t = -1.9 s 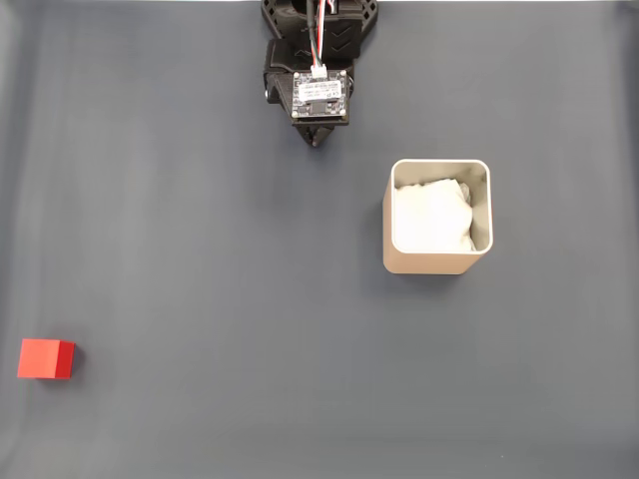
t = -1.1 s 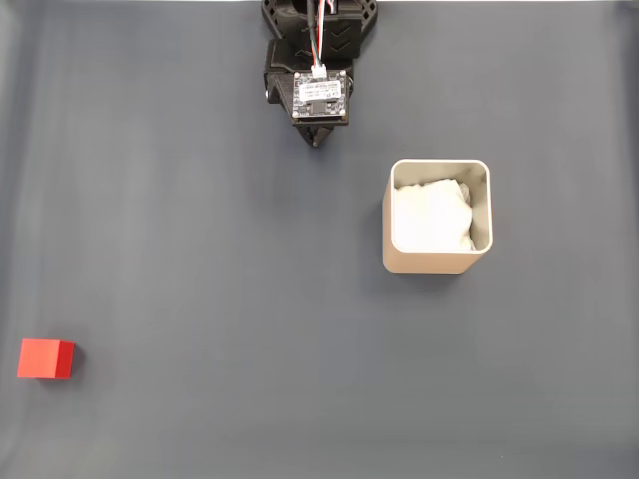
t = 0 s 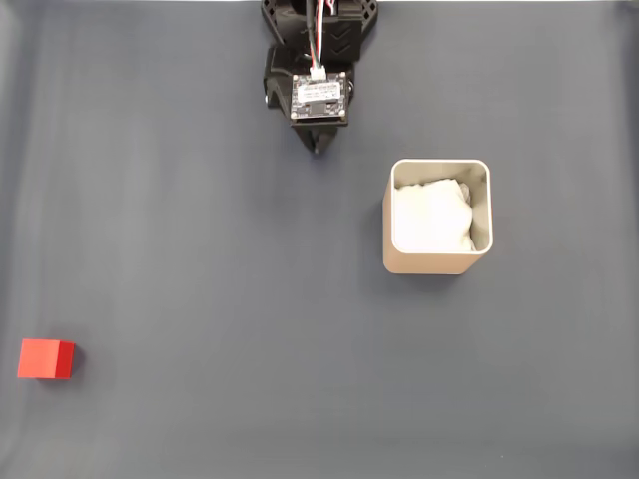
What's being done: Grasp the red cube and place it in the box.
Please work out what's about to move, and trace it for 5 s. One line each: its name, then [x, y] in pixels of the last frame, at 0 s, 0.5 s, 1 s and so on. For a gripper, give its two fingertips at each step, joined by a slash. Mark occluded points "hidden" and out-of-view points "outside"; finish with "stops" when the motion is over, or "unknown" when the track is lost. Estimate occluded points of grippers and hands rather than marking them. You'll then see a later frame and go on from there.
black robot gripper: [315, 153]/[318, 154] [309, 180]/[315, 181] [294, 196]/[302, 197] [232, 214]/[240, 218] [169, 235]/[176, 241] [103, 260]/[109, 267] [57, 283]/[70, 297] [31, 299]/[75, 338] [12, 315]/[84, 374] [10, 326]/[83, 385] [8, 336]/[75, 397]

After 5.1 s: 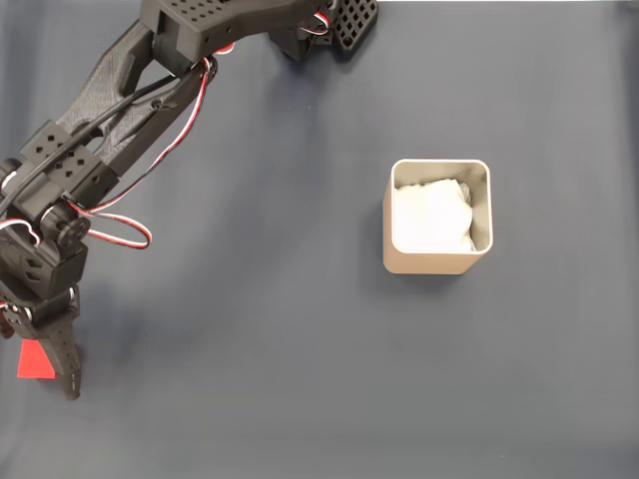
red cube: [46, 359] [46, 359] [46, 359] [46, 359] [46, 358] [45, 354] [48, 351] [72, 324] [148, 271] [356, 117] [402, 81]
black robot gripper: [8, 337]/[73, 399] [10, 336]/[74, 399] [10, 337]/[72, 400] [11, 337]/[70, 401] [12, 338]/[67, 399] [18, 340]/[56, 385] [22, 337]/[57, 379] [49, 311]/[83, 350] [61, 276]/[91, 305] [102, 257]/[113, 270] [102, 255]/[113, 268]

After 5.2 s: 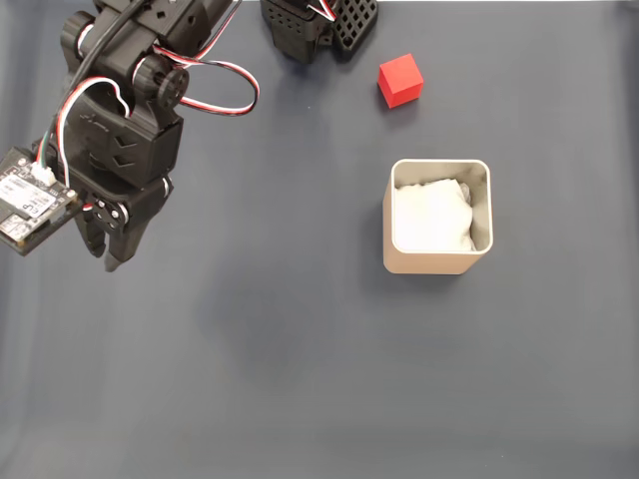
black robot gripper: [98, 255]/[110, 270] [146, 256]/[155, 266] [246, 236]/[255, 240] [315, 193]/[323, 194] [349, 146]/[358, 145] [384, 99]/[393, 96] [416, 62]/[425, 56] [433, 36]/[441, 27] [428, 29]/[440, 10] [414, 42]/[447, 5] [399, 61]/[456, 9]

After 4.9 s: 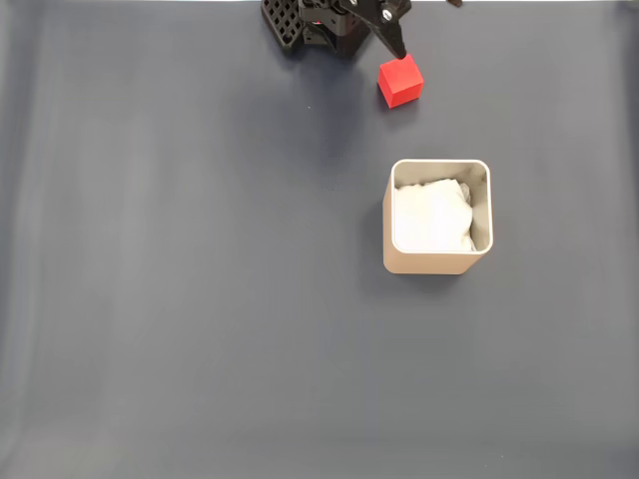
black robot gripper: [402, 58]/[458, 6] [388, 73]/[448, 20] [387, 85]/[446, 36] [383, 87]/[441, 42] [385, 92]/[439, 47] [384, 97]/[436, 54] [380, 98]/[431, 57] [379, 98]/[428, 60] [378, 99]/[424, 64] [391, 96]/[414, 75] [386, 101]/[398, 94]

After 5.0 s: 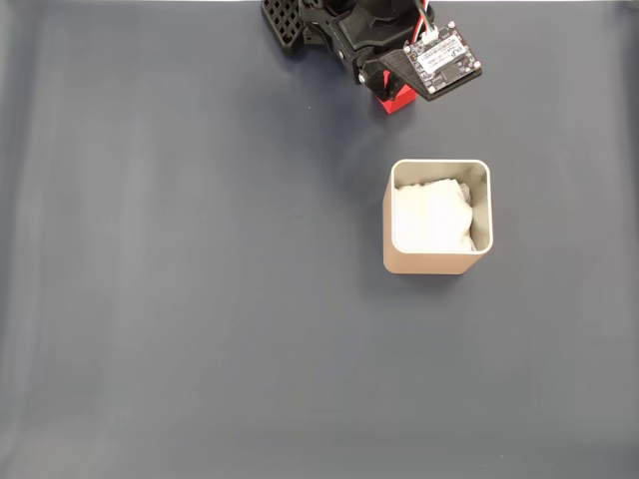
red cube: [394, 88] [395, 88] [395, 88] [395, 88] [395, 88] [395, 88] [395, 88] [395, 88] [387, 88] [374, 88] [367, 86]
black robot gripper: [386, 101]/[398, 94] [386, 99]/[410, 78] [385, 97]/[422, 63] [384, 103]/[424, 63] [382, 109]/[419, 71] [383, 114]/[417, 77] [385, 117]/[416, 82] [385, 118]/[413, 85] [385, 116]/[406, 94] [384, 113]/[396, 107] [379, 102]/[403, 93]

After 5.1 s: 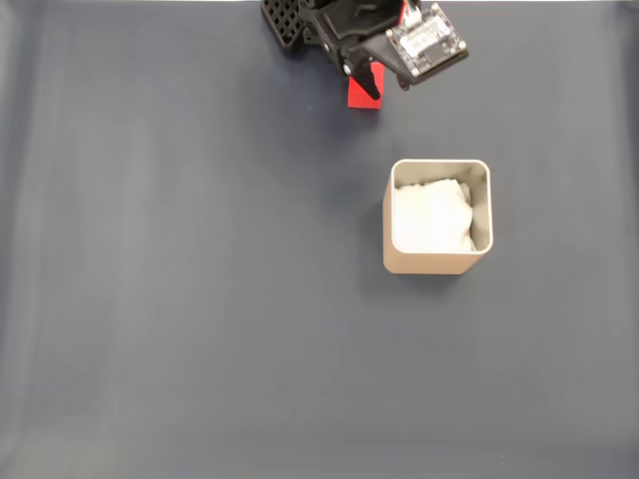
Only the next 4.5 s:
red cube: [365, 86] hidden hidden [365, 86] [365, 86] [365, 86] [360, 89] [357, 92] [361, 96] [364, 100]
black robot gripper: [377, 99]/[405, 89] [355, 101]/[393, 91] [341, 104]/[389, 95] [339, 104]/[395, 94] [339, 98]/[396, 84] [341, 96]/[395, 81] [340, 96]/[385, 85] [339, 97]/[378, 89] [343, 102]/[380, 93] [346, 107]/[382, 96]

